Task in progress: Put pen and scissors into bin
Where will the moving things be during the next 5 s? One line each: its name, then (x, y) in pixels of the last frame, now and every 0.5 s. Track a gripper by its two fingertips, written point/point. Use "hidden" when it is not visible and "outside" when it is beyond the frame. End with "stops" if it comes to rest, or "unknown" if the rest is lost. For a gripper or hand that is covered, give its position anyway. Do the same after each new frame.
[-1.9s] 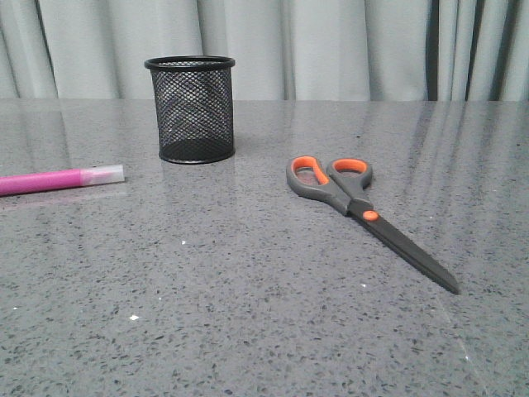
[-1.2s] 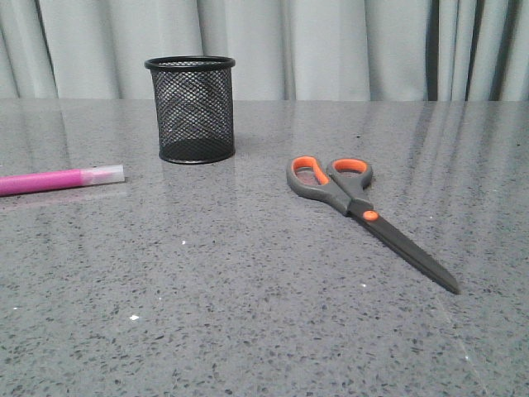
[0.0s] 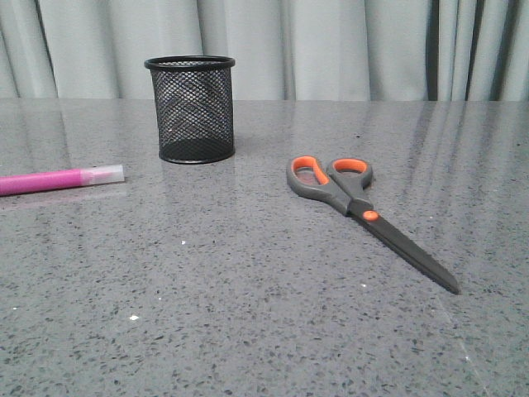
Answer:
pink pen with clear cap: (55, 179) (55, 179) (55, 179) (55, 179) (55, 179) (55, 179) (55, 179) (55, 179) (55, 179) (55, 179) (60, 161)
robot's left gripper: outside outside outside outside outside outside (15, 108)/(16, 117) (53, 170)/(49, 182) (72, 196)/(70, 210) (69, 198)/(67, 212) (68, 209)/(66, 216)

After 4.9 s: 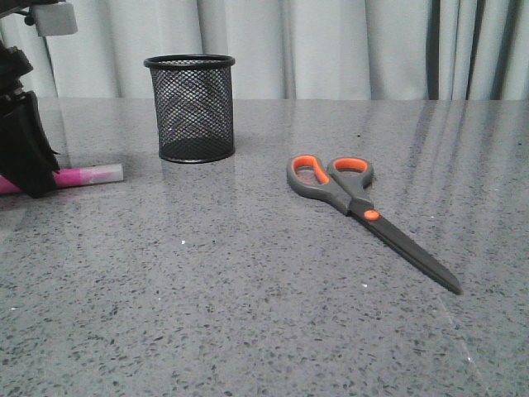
pink pen with clear cap: (55, 179) (82, 86) (99, 30) hidden (195, 10) (205, 30) (198, 71) (194, 95) stops
robot's left gripper: (68, 205)/(65, 217) (74, 170)/(73, 173) outside outside (223, 21)/(226, 19) (224, 43)/(227, 42) (220, 50)/(230, 45) outside outside outside outside
robot's right gripper: outside outside outside outside outside outside outside outside outside outside outside/(413, 9)

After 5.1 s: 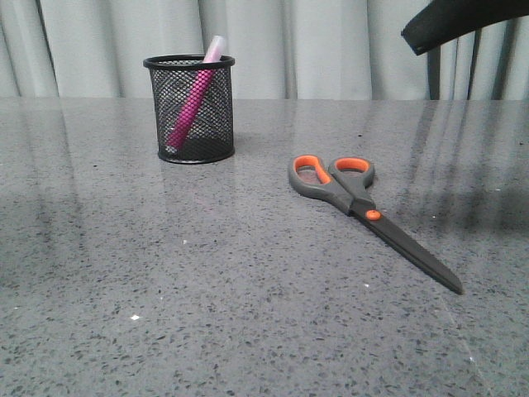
gray and orange scissors: (365, 211) (365, 211) (365, 211) (365, 211) (365, 211) (365, 211) (365, 211) (365, 210) (365, 209) (365, 208) (343, 157)
robot's right gripper: outside/(408, 22) (378, 8)/(430, 25) (339, 156)/(393, 146) (320, 189)/(373, 179) (313, 213)/(363, 200) (322, 205)/(372, 192) (322, 206)/(369, 194) (319, 207)/(366, 195) (321, 208)/(368, 197) (330, 209)/(358, 202) (321, 177)/(345, 172)

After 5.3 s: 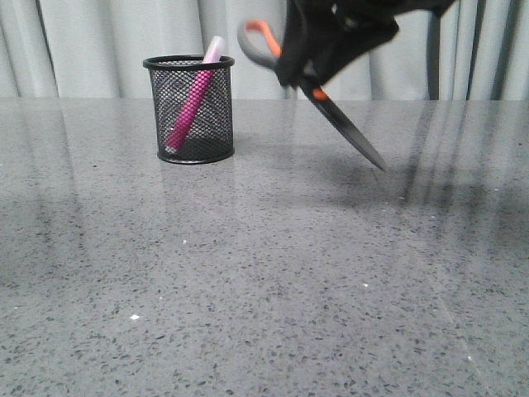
pink pen with clear cap: (194, 95) (194, 95) (194, 95) (194, 95) (195, 95) (196, 95) (196, 95) (196, 95) (196, 95) (191, 95) (184, 96)
gray and orange scissors: (310, 83) (239, 2) (200, 0) (188, 0) (195, 6) (203, 16) (204, 24) (205, 35) (206, 48) (187, 59) (161, 68)
robot's right gripper: (286, 83)/(309, 82) outside outside outside outside outside outside/(206, 3) (186, 13)/(206, 16) (185, 16)/(212, 19) (181, 6)/(215, 10) outside

